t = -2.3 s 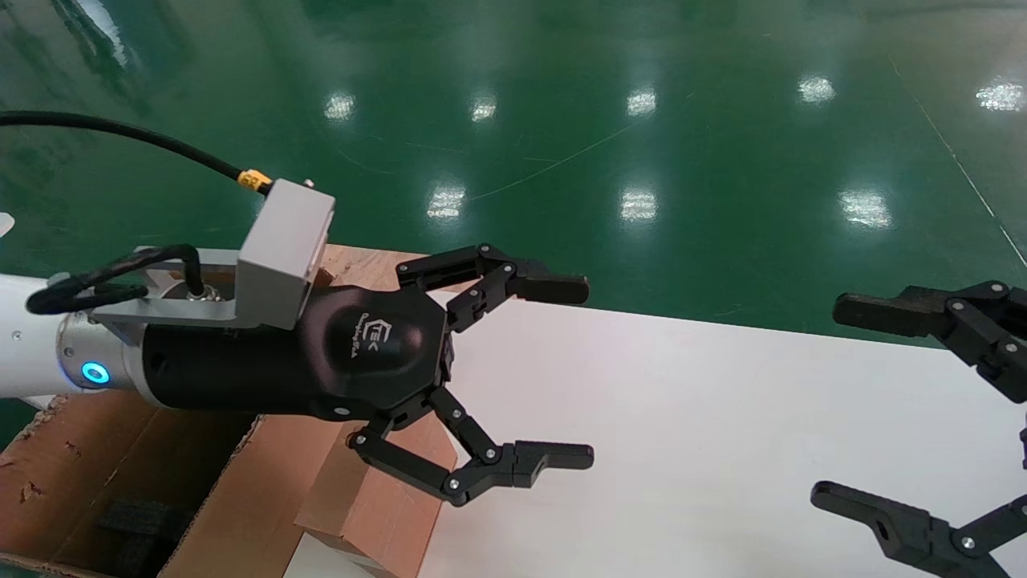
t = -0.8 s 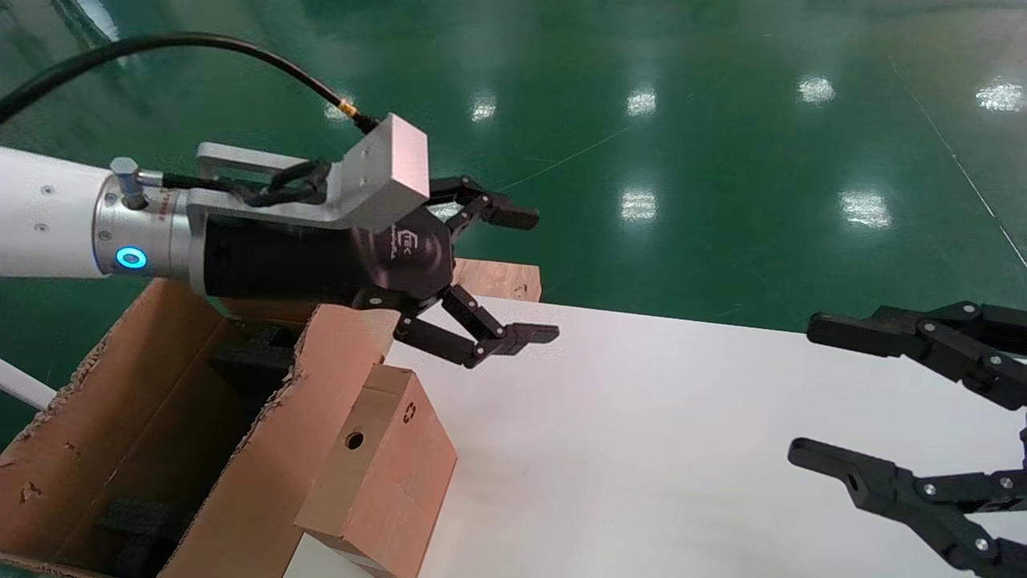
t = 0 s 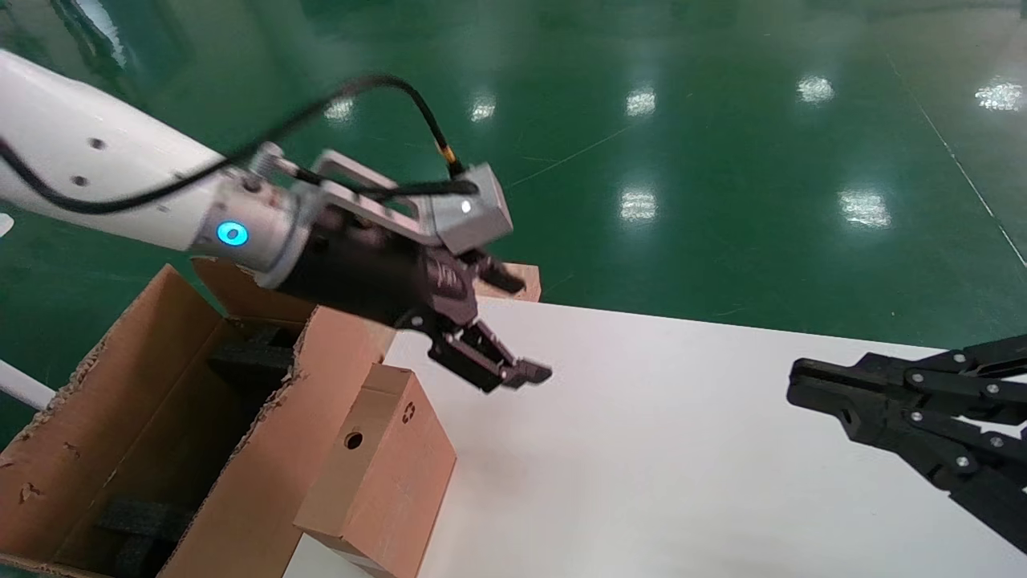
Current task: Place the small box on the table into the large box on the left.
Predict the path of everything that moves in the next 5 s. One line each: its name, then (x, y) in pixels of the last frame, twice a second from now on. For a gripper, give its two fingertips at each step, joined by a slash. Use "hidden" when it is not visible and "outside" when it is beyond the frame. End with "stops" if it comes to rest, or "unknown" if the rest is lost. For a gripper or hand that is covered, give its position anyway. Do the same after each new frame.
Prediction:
small cardboard box: (379, 472) (379, 472) (379, 472) (379, 472) (376, 472) (377, 472) (378, 472) (376, 472) (374, 467) (377, 439) (392, 361)
left gripper: (523, 287)/(550, 374) (462, 289)/(497, 363) (440, 295)/(477, 361) (382, 342)/(428, 390) (351, 411)/(398, 449) (341, 442)/(388, 475) (343, 445)/(389, 476) (345, 451)/(388, 474) (350, 453)/(389, 465) (361, 421)/(398, 432) (380, 340)/(417, 349)
right gripper: (793, 371)/(788, 392) (793, 374)/(790, 389) (793, 374)/(790, 389) (793, 374)/(790, 389) (793, 374)/(790, 389) (792, 369)/(788, 393) (797, 349)/(786, 419) (814, 325)/(796, 456) (832, 310)/(809, 487) stops

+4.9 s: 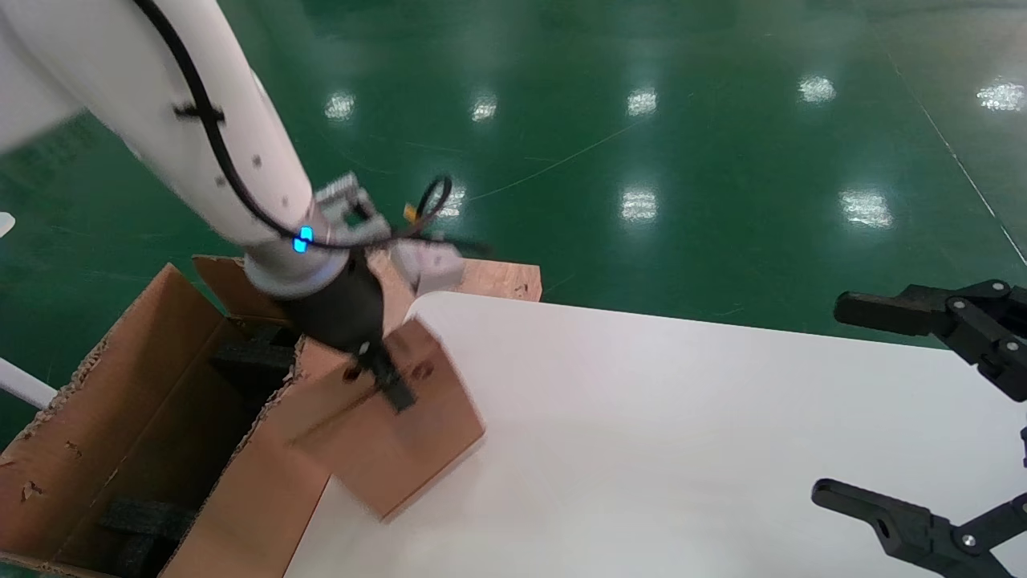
small cardboard box: (379, 417) (365, 192) (232, 140) (154, 236) (140, 311) (116, 335) (115, 368) (106, 393) (97, 407) (95, 408) (124, 386)
left gripper: (369, 395)/(406, 405) (343, 170)/(381, 177) (212, 110)/(249, 113) (148, 199)/(184, 204) (138, 270)/(173, 277) (115, 288)/(149, 296) (115, 320)/(150, 329) (112, 345)/(148, 354) (104, 356)/(141, 366) (106, 354)/(143, 364) (130, 340)/(167, 350)

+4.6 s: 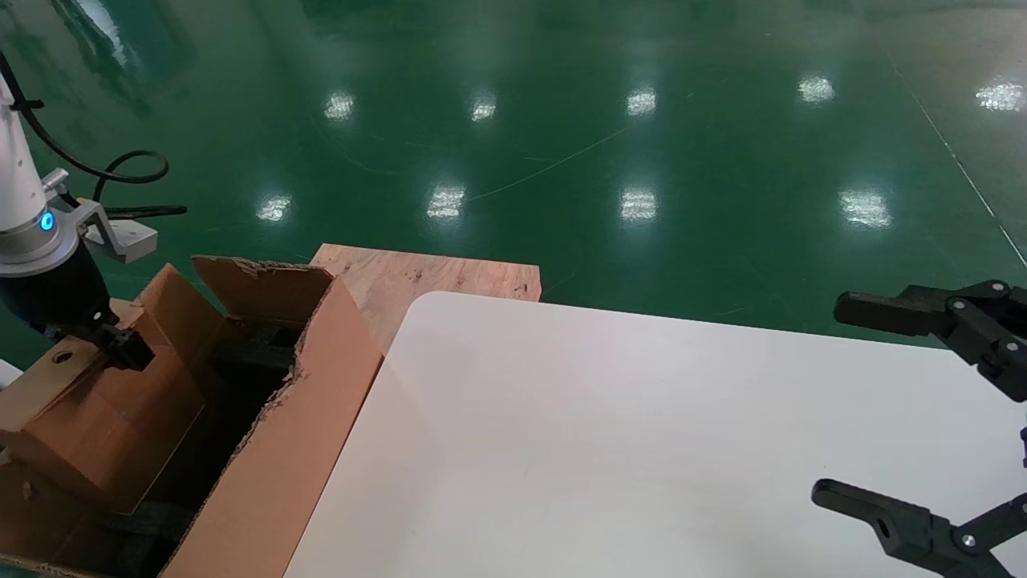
small cardboard box: (98, 408) (130, 380) (115, 408) (101, 428) (96, 435) (101, 438) (190, 451) (212, 454) stops
left gripper: (111, 353)/(148, 363) (135, 337)/(172, 347) (113, 364)/(151, 374) (96, 384)/(135, 394) (91, 390)/(131, 400) (82, 389)/(128, 400) (52, 386)/(123, 405) (195, 327)/(251, 358) (338, 291)/(378, 337) (410, 314)/(451, 377) (481, 343)/(513, 415)

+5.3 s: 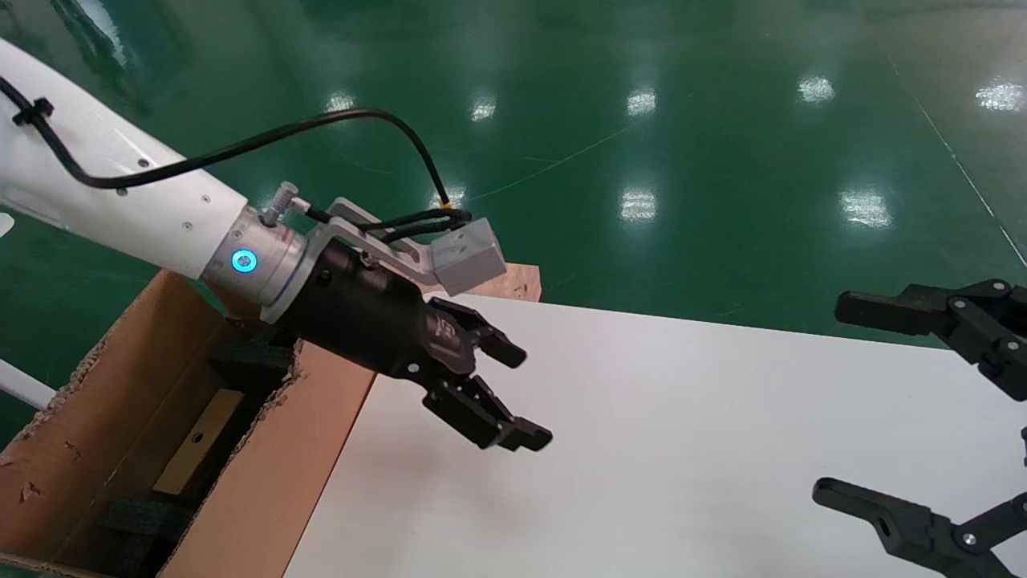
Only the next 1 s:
left gripper: (523, 360)/(550, 438) (587, 361)/(604, 466) (608, 330)/(616, 468)

